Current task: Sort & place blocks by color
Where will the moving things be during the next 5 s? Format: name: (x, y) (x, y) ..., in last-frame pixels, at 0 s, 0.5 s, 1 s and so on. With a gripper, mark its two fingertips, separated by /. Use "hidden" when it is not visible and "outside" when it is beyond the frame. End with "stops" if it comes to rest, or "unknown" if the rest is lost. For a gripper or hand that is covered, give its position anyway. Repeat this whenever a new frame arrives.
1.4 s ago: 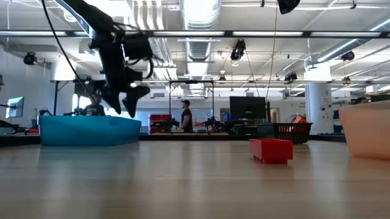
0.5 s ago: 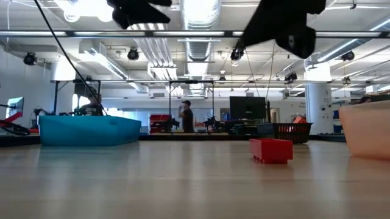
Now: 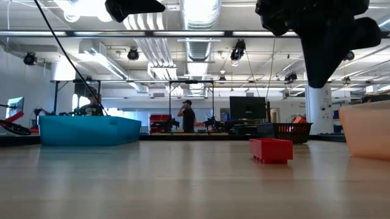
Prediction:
red toy block: (271, 150) (270, 150) (270, 150) (265, 150) (245, 115) (212, 33) hidden hidden hidden (174, 21) (140, 66)
robot's left gripper: (164, 6)/outside outside outside outside outside outside outside outside outside outside (150, 64)/(156, 66)
robot's right gripper: (320, 88)/(321, 88) (280, 109)/(300, 113) (244, 149)/(286, 149) (261, 159)/(282, 155) (255, 143)/(264, 140) (221, 40)/(226, 43) outside outside outside outside outside/(216, 14)

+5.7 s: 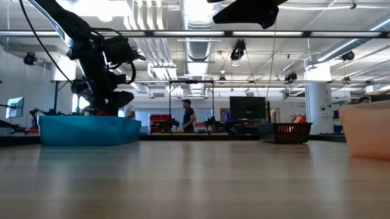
robot's left gripper: (108, 113)/(115, 115) (116, 107)/(124, 110) (122, 64)/(120, 63) (102, 50)/(102, 50) (95, 55)/(95, 55) (95, 53)/(95, 53) (95, 55)/(95, 55) (96, 57)/(96, 57) (96, 61)/(96, 61) (97, 63)/(97, 63) (97, 64)/(97, 64)
robot's right gripper: (209, 1)/(215, 20) (212, 14)/(217, 27) (253, 53)/(256, 55) (282, 39)/(282, 43) (297, 35)/(297, 40) (307, 42)/(305, 45) (306, 56)/(304, 59) stops

